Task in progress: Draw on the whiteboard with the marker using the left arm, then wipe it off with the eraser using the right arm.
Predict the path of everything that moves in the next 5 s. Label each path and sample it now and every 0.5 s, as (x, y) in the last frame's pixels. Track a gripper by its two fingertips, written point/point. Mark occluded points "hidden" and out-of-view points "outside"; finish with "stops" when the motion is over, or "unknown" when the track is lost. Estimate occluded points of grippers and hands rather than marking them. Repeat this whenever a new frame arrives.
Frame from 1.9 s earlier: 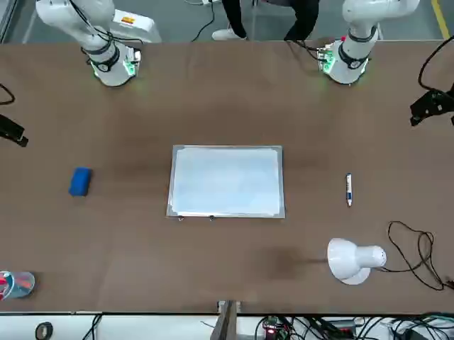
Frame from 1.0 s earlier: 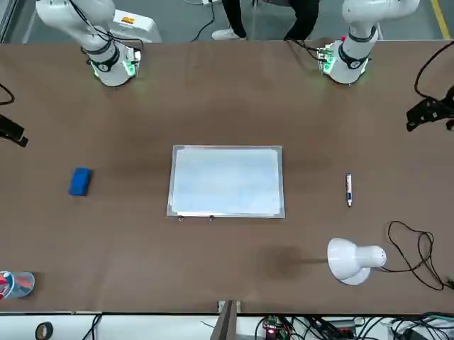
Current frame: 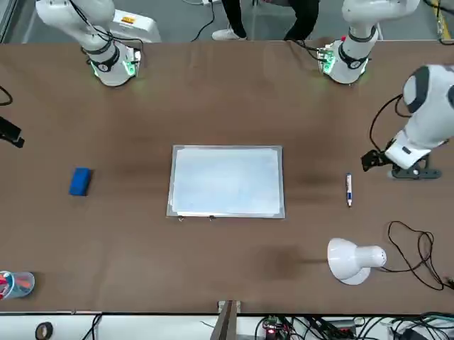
white marker with blue label: (349, 190) (349, 190) (349, 190) (349, 190) (349, 190) (349, 190) (350, 190) (351, 190) (333, 185) (311, 179) (280, 175)
right gripper: (362, 161)/(365, 171) (351, 167)/(355, 175) (346, 171)/(352, 176) (347, 175)/(353, 179) (345, 179)/(352, 181) (344, 181)/(351, 182) (345, 183)/(352, 184) (347, 184)/(353, 184) (329, 179)/(334, 181) (307, 173)/(310, 177) (276, 170)/(279, 175)

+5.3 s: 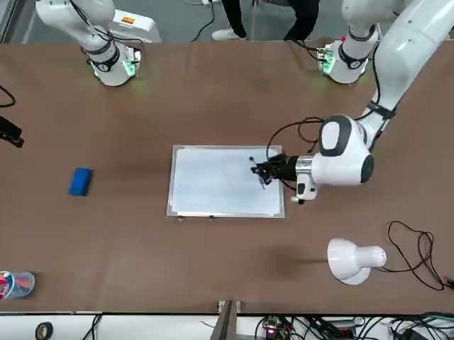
white marker with blue label: (258, 173) (232, 176) (223, 176) (219, 177) (213, 174) (212, 173) (210, 172) (211, 174) (213, 177) (215, 178) (218, 176)
right gripper: (253, 169)/(257, 174) (228, 171)/(231, 176) (219, 171)/(221, 177) (214, 172)/(217, 178) (209, 169)/(211, 175) (207, 168)/(209, 173) (206, 167)/(208, 173) (207, 169)/(209, 175) (209, 173)/(211, 179) (211, 174)/(213, 180) (215, 172)/(216, 178)

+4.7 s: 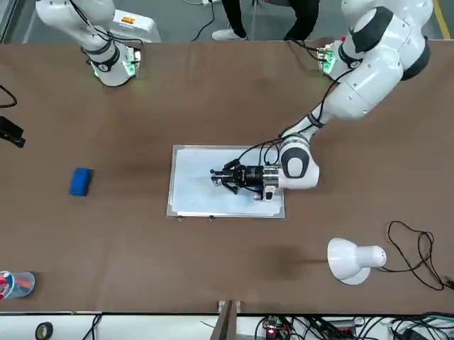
white marker with blue label: (216, 178) (220, 175) (224, 175) (228, 179) (229, 183) (236, 184) (261, 182) (288, 184) (312, 190) (336, 197) (344, 196)
left gripper: (21, 147)/(25, 140) (21, 147)/(25, 140) (22, 147)/(26, 140) (23, 147)/(27, 140) (24, 147)/(28, 140) (28, 147)/(32, 140) (29, 145)/(32, 138) (35, 153)/(38, 145) (45, 168)/(49, 158) (55, 183)/(60, 171) (67, 190)/(71, 178)
right gripper: (212, 174)/(214, 180) (216, 171)/(218, 176) (220, 170)/(222, 176) (224, 175)/(226, 181) (226, 179)/(227, 185) (232, 179)/(234, 185) (255, 178)/(258, 184) (281, 179)/(285, 184) (306, 182)/(310, 185) (331, 184)/(336, 187) (339, 183)/(344, 185)

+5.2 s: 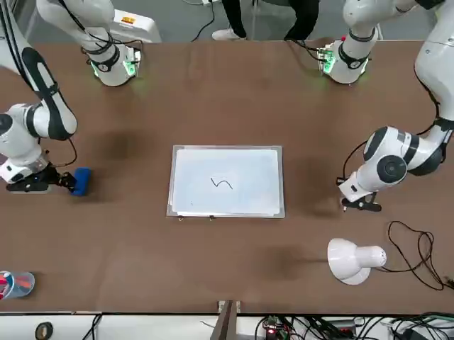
white marker with blue label: (343, 194) (344, 193) (345, 192) (347, 191) (349, 191) stops
blue eraser: (80, 181) (80, 181) (80, 181) (80, 181) (80, 181) (80, 181) (80, 181) (81, 181) (82, 181) (92, 182) (124, 180)
left gripper: (72, 191)/(75, 178) (74, 188)/(78, 177) (77, 186)/(80, 175) (79, 183)/(83, 173) (83, 184)/(86, 173) (85, 185)/(88, 174) (85, 185)/(87, 174) (86, 186)/(88, 174) (85, 186)/(88, 174) (94, 187)/(96, 175) (126, 186)/(129, 175)
right gripper: (338, 182)/(343, 183) (338, 182)/(345, 183) (339, 182)/(346, 183) (340, 181)/(347, 183) (339, 181)/(348, 183) (338, 181)/(348, 183) (334, 184)/(344, 186) (337, 192)/(345, 196) (350, 196)/(357, 203) (367, 185)/(373, 196) (389, 164)/(394, 175)

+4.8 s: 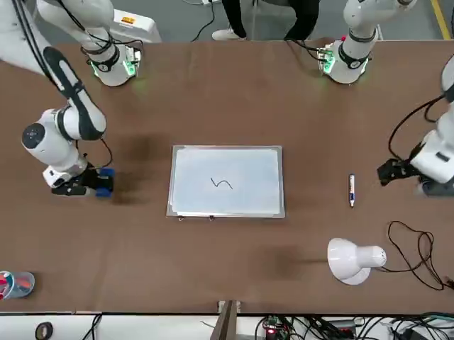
blue eraser: (105, 182) (151, 176) (184, 168) (192, 173) (198, 177) (201, 179) (203, 181) (206, 181) (213, 181) (223, 181) (233, 178)
left gripper: (107, 188)/(109, 177) (154, 181)/(156, 169) (187, 171)/(190, 160) (194, 177)/(197, 166) (200, 182)/(204, 171) (203, 183)/(207, 173) (206, 184)/(209, 174) (208, 185)/(212, 175) (215, 185)/(219, 175) (226, 184)/(230, 174) (236, 181)/(239, 171)
right gripper: (378, 174)/(383, 186) (403, 149)/(407, 160) (413, 127)/(416, 138) (408, 121)/(411, 132) (406, 117)/(408, 128) (408, 118)/(411, 129) (408, 119)/(411, 130) stops

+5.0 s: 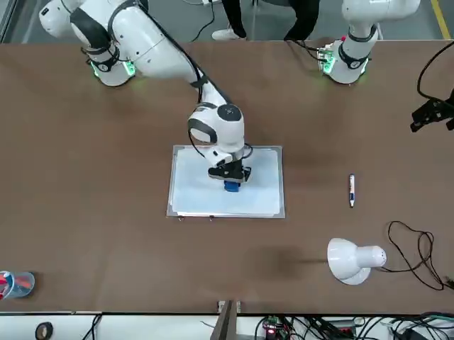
blue eraser: (233, 178) (238, 176) (224, 181) (207, 184) (197, 184) (198, 184) (203, 184) (214, 183) (227, 180) (234, 177) (239, 174)
left gripper: (236, 181)/(239, 171) (240, 179)/(243, 169) (226, 185)/(230, 175) (208, 189)/(213, 178) (198, 189)/(203, 179) (199, 189)/(204, 178) (204, 188)/(209, 177) (216, 187)/(221, 176) (229, 183)/(234, 173) (236, 180)/(241, 169) (241, 178)/(245, 167)

